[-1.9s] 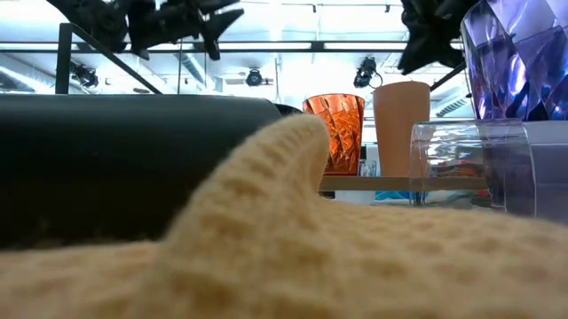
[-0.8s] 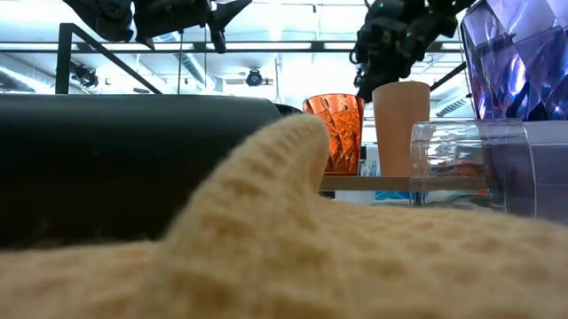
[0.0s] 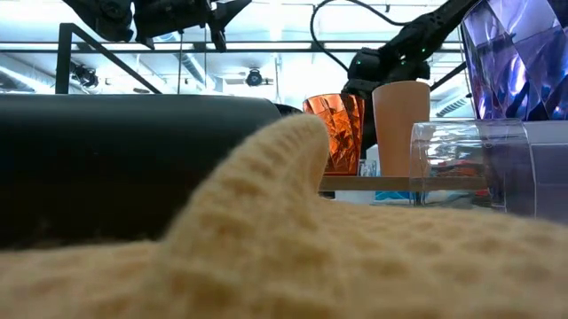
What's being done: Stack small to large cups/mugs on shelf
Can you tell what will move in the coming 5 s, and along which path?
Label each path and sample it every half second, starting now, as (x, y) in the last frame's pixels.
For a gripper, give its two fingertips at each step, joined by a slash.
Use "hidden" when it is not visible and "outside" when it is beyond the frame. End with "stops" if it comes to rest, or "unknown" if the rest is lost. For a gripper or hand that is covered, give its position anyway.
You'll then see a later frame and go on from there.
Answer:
robot's right gripper: (348, 144)/(350, 148) (334, 139)/(335, 143) (346, 149)/(347, 152) (347, 149)/(347, 152) (347, 149)/(348, 153) (355, 163)/(356, 167) (351, 164)/(351, 164) (335, 142)/(336, 145) (346, 150)/(349, 154) (352, 162)/(354, 166) (348, 165)/(349, 166)

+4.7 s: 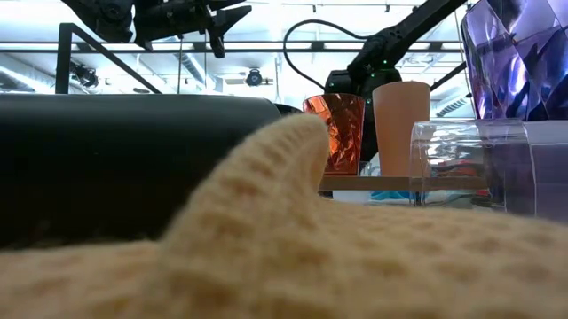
clear glass mug: (357, 182) (357, 174) (358, 168) hidden (267, 79) (237, 82) (207, 85) (202, 95) (202, 103) hidden hidden
robot's left gripper: (251, 6)/outside (251, 6)/outside (251, 6)/outside outside outside stops
robot's right gripper: (350, 164)/(353, 168) (348, 165)/(348, 166) (341, 153)/(341, 153) (307, 98)/(307, 98) (275, 75)/(275, 75) (240, 73)/(240, 73) (222, 80)/(222, 80) (215, 93)/(215, 93) (210, 98)/(210, 98) (208, 125)/(208, 125) (214, 130)/(214, 130)

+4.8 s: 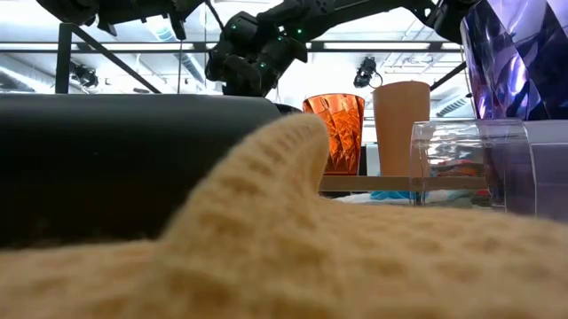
robot's right gripper: (211, 128)/(211, 128) (217, 131)/(217, 131) (218, 133)/(219, 135) (212, 118)/(213, 121) (207, 113)/(208, 117) (207, 112)/(207, 113) (205, 113)/(205, 113) (209, 110)/(209, 110) (233, 123)/(233, 123) (228, 130)/(228, 130) (221, 125)/(221, 125)

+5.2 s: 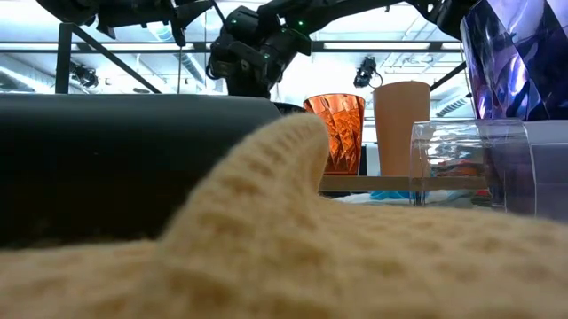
robot's left gripper: (213, 2)/outside (213, 2)/outside (213, 2)/outside (213, 1)/outside outside outside outside stops
robot's right gripper: (217, 122)/(217, 122) (216, 122)/(216, 123) (249, 95)/(249, 96) outside outside outside outside outside outside/(559, 6) outside/(559, 12) (552, 28)/outside

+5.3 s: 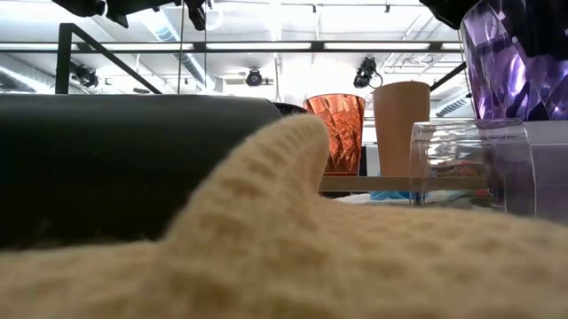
purple faceted tumbler: (524, 97) (527, 90) (509, 84) (477, 80) (444, 75) (440, 81) (439, 85) stops
frosted bottle with clear cap: (495, 169) (490, 167) (486, 166) (483, 166) stops
robot's right gripper: (552, 40)/outside outside outside (457, 2)/(457, 2) (450, 29)/(450, 29) (460, 44)/(460, 44) (455, 52)/(458, 54) (447, 54)/(454, 58) (446, 55)/(453, 58) (439, 59)/(446, 63) (429, 48)/(436, 53)

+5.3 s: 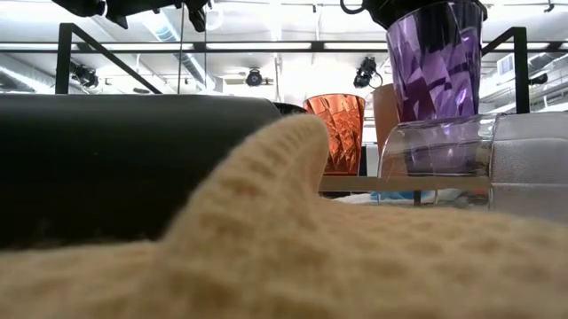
robot's right gripper: (429, 46)/(439, 52) (428, 45)/(440, 53) (425, 31)/(437, 40) outside outside outside outside outside outside outside outside

